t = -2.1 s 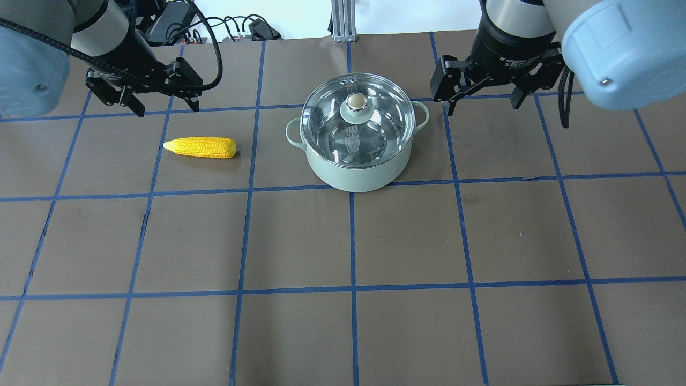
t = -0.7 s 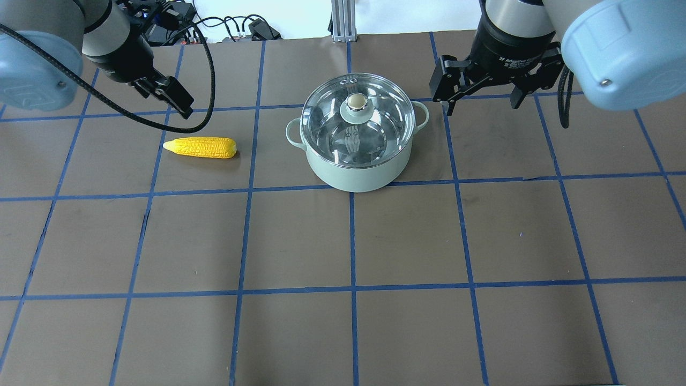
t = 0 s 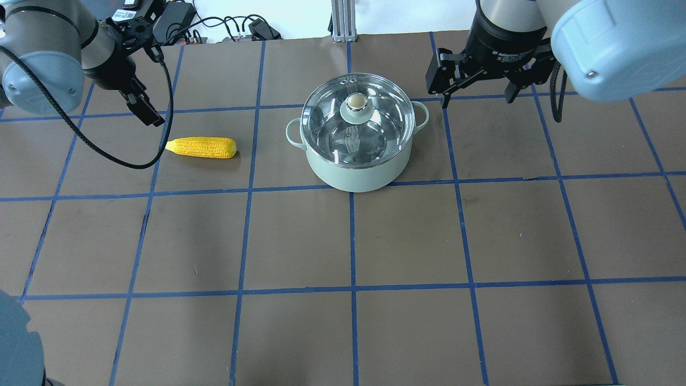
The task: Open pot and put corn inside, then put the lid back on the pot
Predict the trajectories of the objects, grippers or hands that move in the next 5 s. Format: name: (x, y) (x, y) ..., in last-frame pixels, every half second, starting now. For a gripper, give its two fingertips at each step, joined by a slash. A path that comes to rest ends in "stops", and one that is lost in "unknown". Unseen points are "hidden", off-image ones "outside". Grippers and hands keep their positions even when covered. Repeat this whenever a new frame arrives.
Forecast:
yellow corn cob: (200, 148) (200, 148) (200, 148) (200, 148) (200, 148) (200, 148) (197, 141) (205, 117) (251, 89) (310, 83) (343, 97)
glass pot lid with knob: (357, 119) (357, 119) (357, 119) (357, 119) (358, 117) (362, 109) (405, 100) (455, 112) (458, 119) stops
robot's left gripper: (143, 92)/(160, 122) (171, 105)/(177, 135) (184, 110)/(186, 141) (192, 123)/(192, 152) (196, 132)/(196, 160) (197, 136)/(198, 162) (196, 139)/(196, 153) (194, 110)/(195, 126) (248, 84)/(251, 98) (308, 79)/(312, 93) (341, 93)/(344, 107)
robot's right gripper: (446, 104)/(505, 99) (387, 76)/(437, 75) (340, 95)/(383, 98) (335, 100)/(375, 101) (344, 103)/(368, 103) (349, 91)/(371, 91) (395, 68)/(422, 67) (440, 85)/(471, 84) stops

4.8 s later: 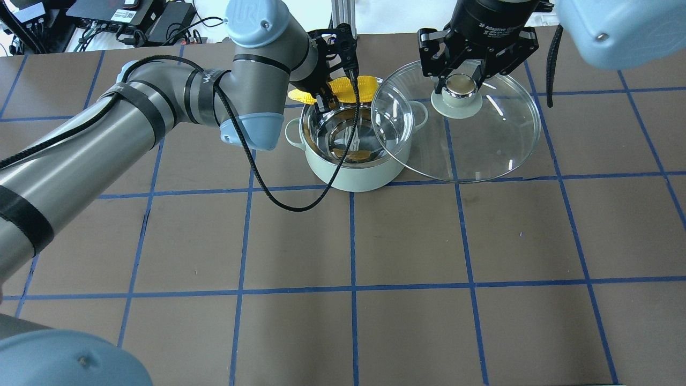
yellow corn cob: (337, 91) (353, 106) (353, 110) (353, 116) (355, 126) stops
glass pot lid with knob: (456, 118) (458, 118) (460, 117) (462, 118) (463, 120) (458, 116) (415, 103) (379, 108) (363, 117) (359, 119) (355, 119)
robot's left gripper: (331, 87)/(334, 100) (348, 102)/(350, 115) (348, 106)/(351, 118) (339, 89)/(357, 121) (319, 71)/(344, 104) (243, 58)/(276, 81) (196, 73)/(238, 82) (156, 87)/(208, 87) (163, 113)/(215, 109) (165, 121)/(216, 117) (167, 123)/(218, 118)
robot's right gripper: (439, 90)/(470, 89) (440, 89)/(471, 89) (442, 89)/(473, 88) (444, 89)/(475, 88) (445, 90)/(476, 90) (443, 86)/(474, 86) (415, 68)/(443, 68) (361, 84)/(385, 87) (355, 95)/(377, 98) (352, 98)/(374, 101) (347, 100)/(369, 103)

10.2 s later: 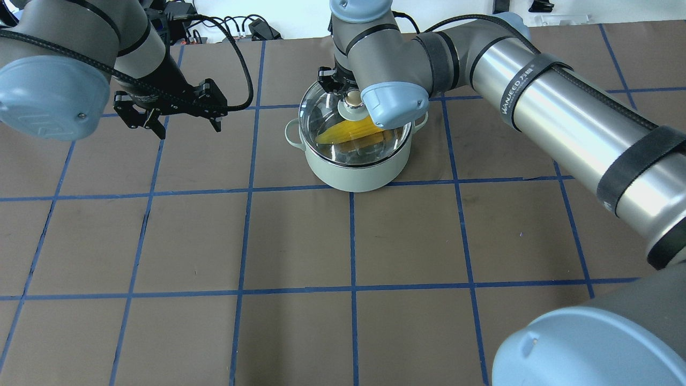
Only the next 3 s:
robot's right gripper: (346, 99)/(367, 100) (346, 100)/(367, 101) (347, 102)/(369, 103) (347, 102)/(370, 103) (351, 91)/(397, 91) (440, 101)/(495, 98) (465, 128)/(526, 123)

